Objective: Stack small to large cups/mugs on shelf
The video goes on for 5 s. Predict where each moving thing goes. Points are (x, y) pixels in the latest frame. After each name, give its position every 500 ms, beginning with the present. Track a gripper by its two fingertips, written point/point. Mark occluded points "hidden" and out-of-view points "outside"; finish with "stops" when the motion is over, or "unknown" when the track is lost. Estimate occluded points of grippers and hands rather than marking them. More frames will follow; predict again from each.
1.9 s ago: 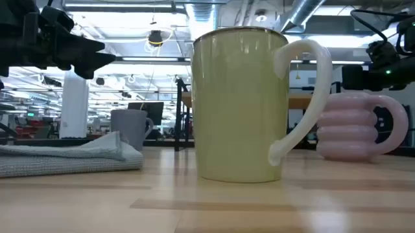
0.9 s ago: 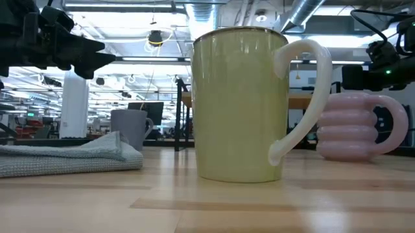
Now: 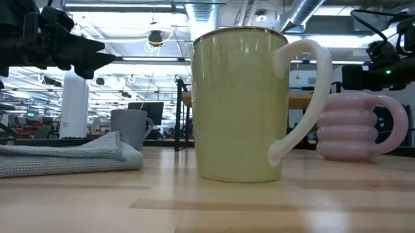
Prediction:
robot's right gripper: (341, 86)/(349, 86) (341, 86)/(349, 86) (341, 86)/(349, 86) (341, 86)/(349, 86) (341, 86)/(349, 86) (341, 86)/(349, 86) (341, 86)/(349, 86) (341, 86)/(349, 86) (341, 86)/(349, 86) (341, 86)/(349, 86) (333, 72)/(340, 73)

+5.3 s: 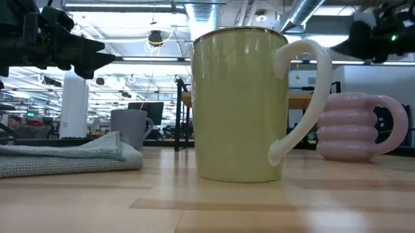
robot's right gripper: (330, 46)/(334, 48) (322, 12)/(323, 17) outside/(296, 7) outside outside/(299, 1) outside outside outside/(307, 0) outside outside outside

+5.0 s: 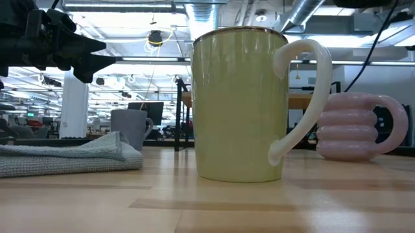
robot's right gripper: outside outside/(324, 24) (314, 17)/(327, 52) (290, 36)/(308, 62) (284, 38)/(301, 63) (284, 54)/(299, 78) (285, 57)/(300, 81) (275, 57)/(293, 81) (276, 62)/(293, 82) (287, 71)/(295, 81) (291, 79)/(298, 86)

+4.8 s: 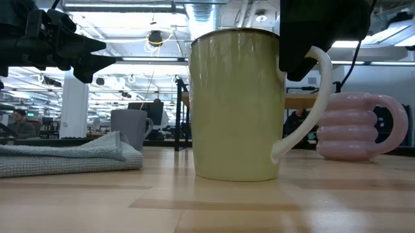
tall yellow mug with white handle: (248, 104) (250, 104) (252, 105) (252, 105) (251, 105) (265, 82) (258, 53) (244, 25) (252, 16) (272, 27) (295, 54)
robot's right gripper: (288, 72)/(295, 81) (296, 88)/(303, 94) (297, 89)/(301, 93) (297, 89)/(300, 93) (294, 89)/(298, 92) (302, 64)/(306, 67) (287, 38)/(292, 40) (268, 9)/(272, 12) outside (284, 20)/(288, 22) (305, 46)/(310, 47)

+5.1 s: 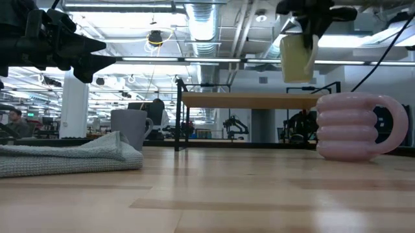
tall yellow mug with white handle: (298, 58) (296, 61) (290, 69) (285, 76) (289, 74) (287, 75) (282, 77) (282, 77) (285, 77) stops
robot's right gripper: (306, 49)/(310, 50) (303, 52)/(307, 53) (301, 53)/(306, 53) (293, 69)/(297, 69) (295, 64)/(299, 64) (293, 64)/(297, 64) (286, 69)/(290, 70) (288, 69)/(293, 70) (291, 69)/(296, 70) stops

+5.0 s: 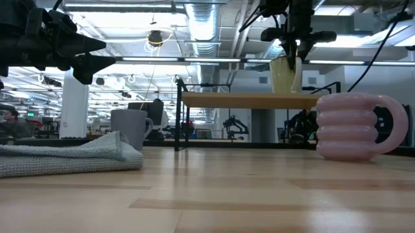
robot's right gripper: (291, 69)/(297, 70) (293, 70)/(299, 70) (293, 69)/(299, 69) (292, 69)/(300, 70) (289, 69)/(303, 70) (287, 68)/(303, 69) (291, 67)/(307, 67) (293, 65)/(310, 66) (294, 50)/(313, 55) (306, 35)/(323, 41) (303, 22)/(315, 27)

